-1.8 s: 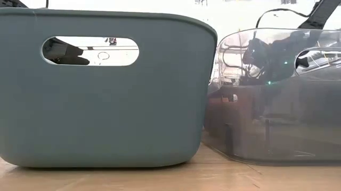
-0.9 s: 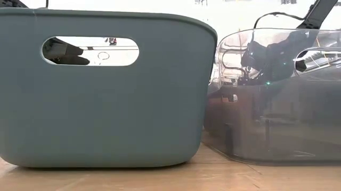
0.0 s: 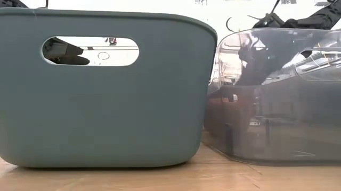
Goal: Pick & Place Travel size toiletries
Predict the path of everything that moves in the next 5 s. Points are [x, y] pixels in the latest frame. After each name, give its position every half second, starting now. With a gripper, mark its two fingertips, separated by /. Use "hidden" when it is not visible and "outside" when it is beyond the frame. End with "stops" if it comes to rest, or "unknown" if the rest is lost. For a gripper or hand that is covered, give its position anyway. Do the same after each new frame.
right gripper: [235, 103]/[242, 105] [218, 95]/[224, 98] [218, 112]/[226, 115] [225, 110]/[235, 112] [232, 107]/[245, 110] [248, 118]/[261, 120] [253, 126]/[264, 128] [253, 127]/[260, 128] [253, 126]/[259, 127] [230, 109]/[237, 111] [217, 91]/[224, 93]

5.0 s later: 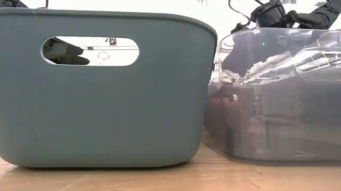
brown plastic basket: [218, 112] [218, 112] [221, 112] [222, 112] [222, 112] [222, 112] [218, 112] [211, 112] stops
right gripper: [217, 91]/[224, 93] [201, 83]/[208, 85] [207, 100]/[214, 102] [215, 111]/[223, 113] [227, 112]/[236, 115] [239, 114]/[249, 116] [240, 115]/[250, 117] [240, 115]/[251, 117] [247, 116]/[258, 118] [252, 121]/[263, 122] [254, 127]/[263, 128]

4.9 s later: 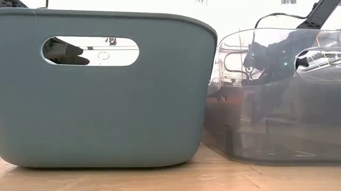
right gripper: [254, 127]/[263, 128] [254, 127]/[261, 128] [251, 120]/[258, 121] [235, 103]/[242, 106] [214, 84]/[221, 86] [204, 90]/[211, 92] [217, 105]/[224, 107] [215, 103]/[226, 106] [209, 94]/[219, 97] [231, 107]/[241, 109] [250, 122]/[261, 123]

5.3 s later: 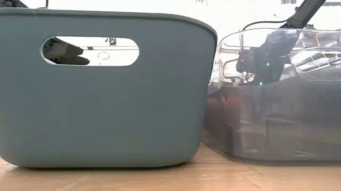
right gripper: [253, 127]/[263, 128] [255, 127]/[262, 128] [256, 124]/[263, 125] [249, 118]/[256, 120] [243, 113]/[249, 115] [227, 100]/[233, 102] [216, 97]/[222, 99] [214, 105]/[221, 107] [213, 112]/[222, 114] [212, 96]/[222, 99] [224, 105]/[235, 107]

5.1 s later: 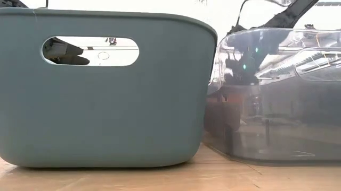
right gripper: [226, 107]/[238, 109] [239, 125]/[250, 126] [241, 122]/[251, 124] [241, 124]/[250, 125] [242, 125]/[249, 127] [240, 124]/[247, 125] [232, 112]/[238, 113] [223, 99]/[230, 101] [220, 102]/[226, 104] [217, 109]/[224, 111] [219, 105]/[228, 107]

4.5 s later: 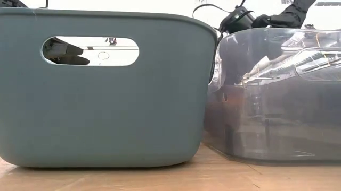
right gripper: [217, 109]/[224, 111] [219, 105]/[228, 107] [221, 102]/[231, 104] [228, 105]/[238, 107] [240, 123]/[251, 125] [243, 129]/[253, 130] [244, 130]/[251, 131] [243, 128]/[249, 129] [242, 123]/[248, 124] [240, 116]/[247, 117] [222, 98]/[228, 100]

